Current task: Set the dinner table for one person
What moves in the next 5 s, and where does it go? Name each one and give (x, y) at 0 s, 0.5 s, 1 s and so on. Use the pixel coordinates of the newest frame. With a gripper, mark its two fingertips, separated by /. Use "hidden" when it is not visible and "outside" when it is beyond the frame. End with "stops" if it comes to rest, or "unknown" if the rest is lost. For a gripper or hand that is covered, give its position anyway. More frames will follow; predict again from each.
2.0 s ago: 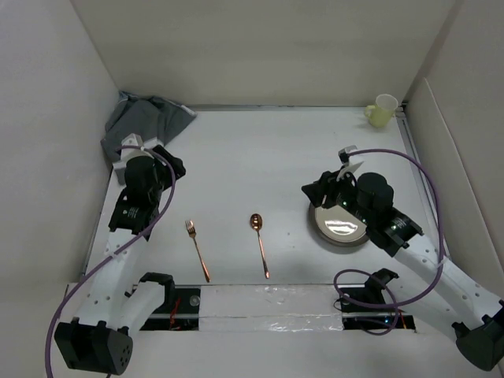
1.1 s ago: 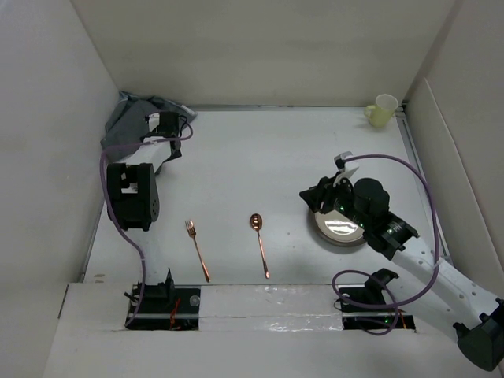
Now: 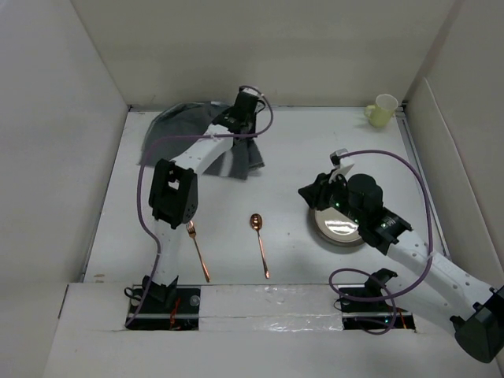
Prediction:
grey striped cloth placemat: (202, 140) (224, 146) (221, 146) (221, 146) (221, 146) (221, 146) (219, 145) (221, 145) (219, 146) (214, 148) (213, 149)
robot's left gripper: (245, 132)/(248, 132) (245, 151)/(250, 152) (273, 183)/(282, 186) (274, 174)/(283, 177) (279, 172)/(287, 175) (278, 175)/(280, 176) (270, 176)/(272, 177) (255, 154)/(257, 154) (231, 161)/(234, 162) (203, 163)/(206, 163) (195, 164)/(198, 164)
robot's right gripper: (298, 190)/(302, 188) (304, 186)/(304, 186) (332, 178)/(332, 178) (328, 186)/(330, 186) (328, 187)/(331, 187) (333, 184)/(336, 183) (332, 183)/(338, 183) (310, 183)/(310, 183) (288, 179)/(297, 180) (282, 176)/(291, 177) (289, 171)/(297, 173)

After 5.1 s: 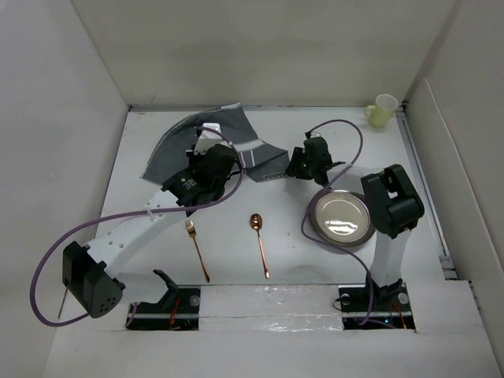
grey striped cloth placemat: (213, 149) (213, 149) (234, 148) (266, 152) (271, 140) (269, 124) (259, 142) (259, 150) (258, 158) (258, 162) (258, 163)
robot's left gripper: (195, 164)/(198, 164) (196, 163)/(199, 163) (192, 139)/(196, 138) (159, 101)/(163, 100) (181, 80)/(185, 79) (172, 73)/(175, 72) (180, 175)/(183, 174) (182, 189)/(184, 187) (182, 196)/(184, 194) (178, 197)/(188, 189) (190, 173)/(201, 168)
robot's right gripper: (287, 171)/(295, 172) (290, 171)/(290, 171) (308, 142)/(308, 142) (377, 100)/(377, 100) (354, 78)/(354, 78) (363, 61)/(363, 61) (335, 172)/(335, 172) (335, 181)/(335, 181) (335, 188)/(335, 188) (336, 192)/(347, 196) (368, 207)/(378, 220)

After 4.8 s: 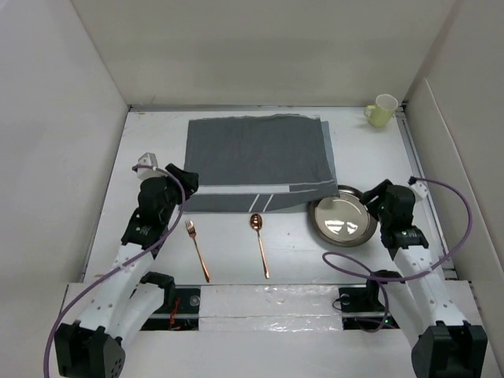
round metal plate: (343, 216) (342, 216) (345, 195) (378, 188) (315, 148) (295, 155) (320, 166) (320, 161) (327, 168) (312, 169) (268, 157)
robot's left gripper: (185, 181)/(196, 174) (195, 172)/(206, 170) (199, 172)/(209, 171) (198, 172)/(207, 171) (197, 164)/(207, 162) (187, 160)/(198, 158) (186, 161)/(197, 159) stops
robot's right gripper: (365, 193)/(377, 204) (366, 221)/(376, 236) (366, 215)/(366, 215) (400, 201)/(400, 201) (346, 152)/(346, 152) (320, 153)/(320, 153) (347, 169)/(347, 169) (340, 161)/(340, 161) (349, 171)/(349, 171) (347, 171)/(347, 171) (284, 154)/(284, 154)

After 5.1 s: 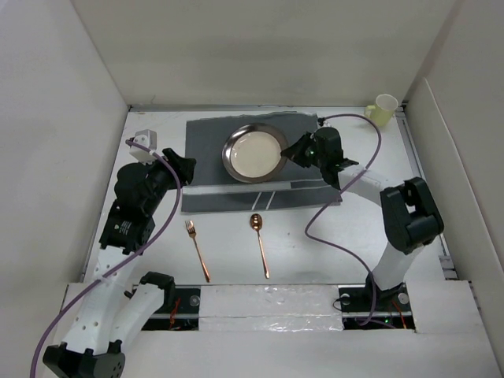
light green mug: (382, 111) (382, 111) (382, 111) (382, 111) (382, 111) (382, 111) (380, 112) (374, 110) (359, 106) (311, 105) (310, 118)
robot's right gripper: (282, 152)/(282, 152) (279, 160)/(279, 160) (279, 157)/(285, 162) (337, 135)/(337, 135) (392, 101)/(398, 107) (390, 105)/(400, 115) (390, 110)/(395, 115) (391, 115)/(391, 115) (375, 102)/(375, 102) (324, 100)/(324, 100) (323, 113)/(323, 113)

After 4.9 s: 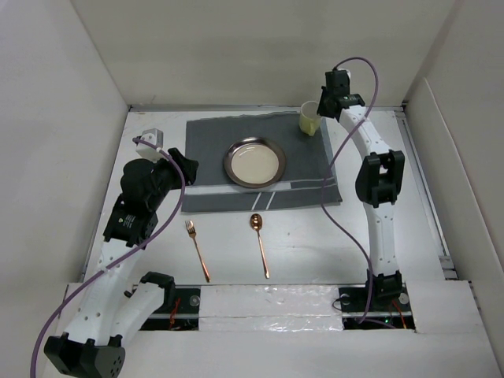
copper spoon: (260, 243) (260, 243) (260, 243) (260, 243) (259, 243) (259, 234) (289, 182) (298, 163) stops
robot's left gripper: (184, 163)/(196, 161) (184, 163)/(197, 161) (189, 162)/(192, 162) (183, 162)/(193, 161) (181, 162)/(191, 161) (181, 162)/(191, 161) (181, 162)/(192, 161) (181, 162)/(192, 161) (181, 163)/(192, 161) (183, 176)/(193, 174) (191, 202)/(202, 198)
robot's right gripper: (323, 112)/(323, 112) (322, 113)/(326, 115) (334, 104)/(334, 104) (261, 227)/(266, 224) (257, 249)/(263, 247) (256, 245)/(256, 245) (290, 182)/(290, 182) (299, 160)/(299, 160) (297, 164)/(303, 164) (297, 159)/(297, 159) (317, 175)/(317, 175)

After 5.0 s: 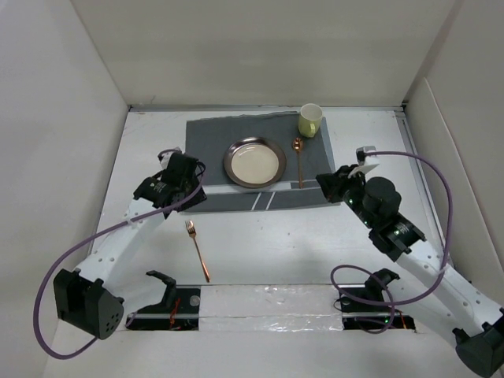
copper fork: (198, 250) (198, 250) (198, 250) (198, 250) (208, 246) (223, 242) (227, 236) (222, 221) (219, 170) (207, 162) (210, 163)
robot's left gripper: (191, 203)/(202, 198) (191, 242)/(202, 234) (191, 237)/(201, 229) (196, 247)/(205, 238) (200, 241)/(207, 235) (216, 238)/(222, 233) (224, 238)/(227, 237) (217, 220)/(220, 219) (217, 164)/(220, 163) (206, 155)/(209, 155) (209, 159)/(211, 159)
robot's right gripper: (317, 175)/(317, 175) (320, 177)/(321, 177) (320, 178)/(321, 177) (316, 180)/(316, 180) (316, 180)/(317, 180) (320, 177)/(321, 177) (325, 176)/(326, 175) (326, 175)/(328, 174) (325, 177)/(327, 176) (322, 178)/(324, 178) (318, 180)/(320, 179)

